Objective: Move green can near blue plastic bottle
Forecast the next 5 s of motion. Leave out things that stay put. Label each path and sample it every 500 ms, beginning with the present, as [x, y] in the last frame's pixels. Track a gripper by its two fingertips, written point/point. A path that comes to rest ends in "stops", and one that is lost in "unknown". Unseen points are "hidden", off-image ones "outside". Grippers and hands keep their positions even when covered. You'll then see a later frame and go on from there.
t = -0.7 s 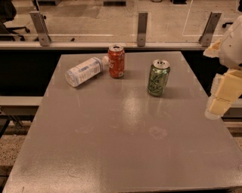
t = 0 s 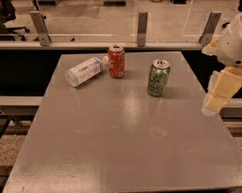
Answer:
green soda can: [158, 78] [158, 78] [158, 78] [158, 78] [158, 78] [158, 78] [158, 79] [155, 79] [147, 77] [138, 76] [126, 74]
robot gripper with yellow fingers: [208, 112]/[210, 89] [196, 105]/[200, 83] [185, 99]/[189, 79] [174, 94]/[179, 76] [167, 92]/[171, 75] [161, 89]/[166, 74] [157, 85]/[161, 74] [152, 82]/[156, 74] [145, 81]/[148, 73] [136, 79]/[139, 72] [124, 78]/[127, 70]

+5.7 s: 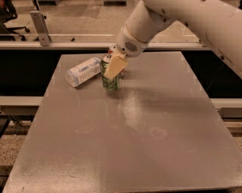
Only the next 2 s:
green soda can: [111, 73] [102, 74] [93, 76] [90, 77] [87, 77]
robot gripper with yellow fingers: [108, 77]/[111, 69] [98, 78]/[102, 70] [90, 80]/[94, 71] [86, 81]/[90, 73] [84, 81]/[88, 73]

